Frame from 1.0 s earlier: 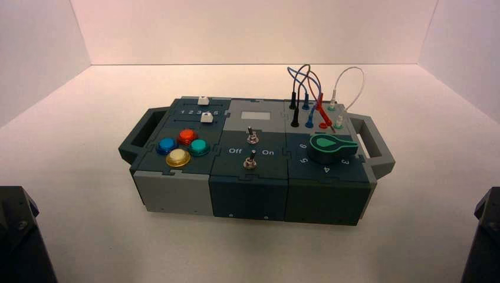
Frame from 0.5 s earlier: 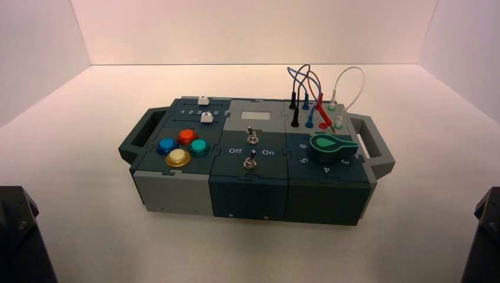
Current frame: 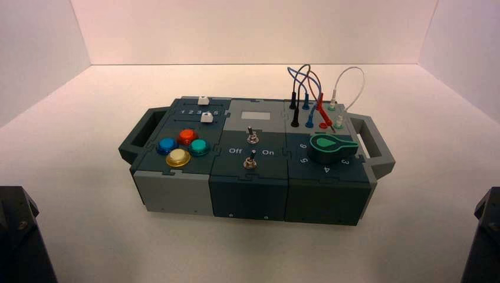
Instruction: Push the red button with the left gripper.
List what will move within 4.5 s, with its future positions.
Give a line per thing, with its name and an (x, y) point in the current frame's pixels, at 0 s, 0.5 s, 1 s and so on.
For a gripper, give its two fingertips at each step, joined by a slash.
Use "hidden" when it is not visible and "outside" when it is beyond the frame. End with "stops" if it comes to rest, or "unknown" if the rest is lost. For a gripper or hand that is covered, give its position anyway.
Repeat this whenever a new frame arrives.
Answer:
robot's left gripper: outside outside outside outside (130, 24)/(130, 24) (155, 54)/(155, 54) (172, 92)/(172, 92) (182, 125)/(182, 125) (188, 127)/(188, 127) (189, 136)/(189, 136)
robot's right gripper: outside outside outside outside (376, 12)/(376, 12) (346, 14)/(346, 14) (327, 15)/(328, 15) (327, 13)/(327, 13) (329, 6)/(329, 6) (330, 3)/(330, 3)

